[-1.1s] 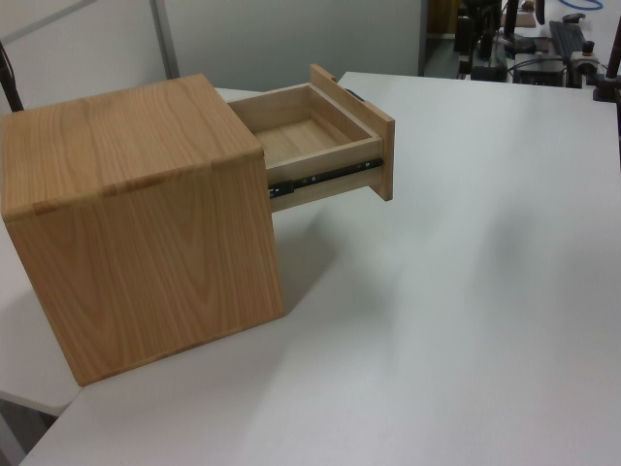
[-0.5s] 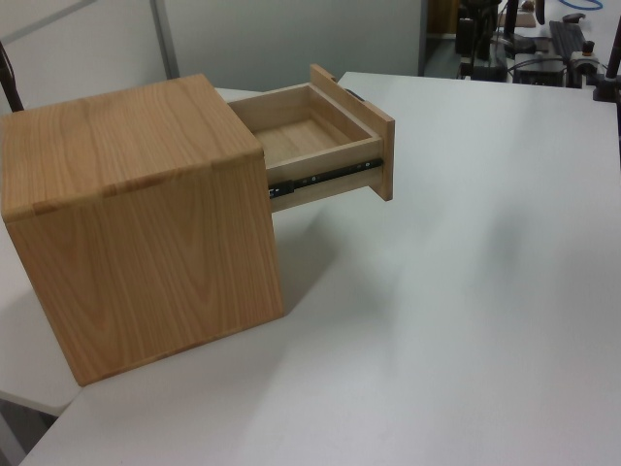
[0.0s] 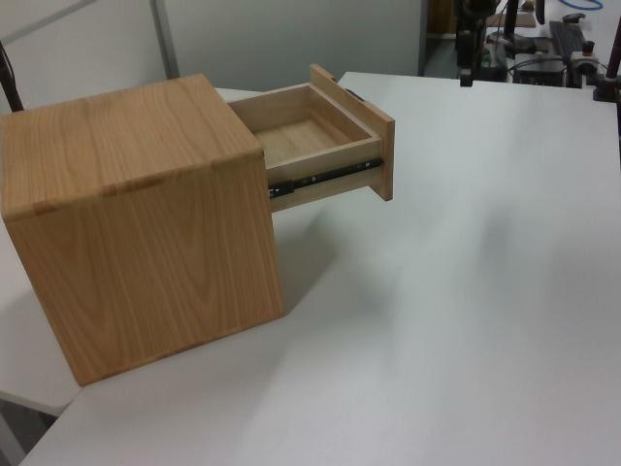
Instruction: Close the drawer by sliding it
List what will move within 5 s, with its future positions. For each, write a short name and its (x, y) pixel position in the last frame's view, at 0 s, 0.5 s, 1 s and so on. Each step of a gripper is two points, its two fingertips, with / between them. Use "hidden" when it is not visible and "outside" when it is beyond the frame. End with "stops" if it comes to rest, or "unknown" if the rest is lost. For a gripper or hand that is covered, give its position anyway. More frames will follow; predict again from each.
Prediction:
wooden drawer: (318, 142) (318, 142) (318, 142) (315, 143) (295, 147) (258, 156) (221, 166) (209, 169) stops
gripper: (474, 71)/(466, 87) (460, 87)/(469, 96) (418, 101)/(418, 101) (380, 112)/(380, 112) (345, 120)/(345, 120) (313, 135)/(313, 135) (269, 151)/(269, 151) (254, 161)/(254, 161) (260, 151)/(260, 156) (375, 125)/(375, 135) (459, 90)/(453, 105)

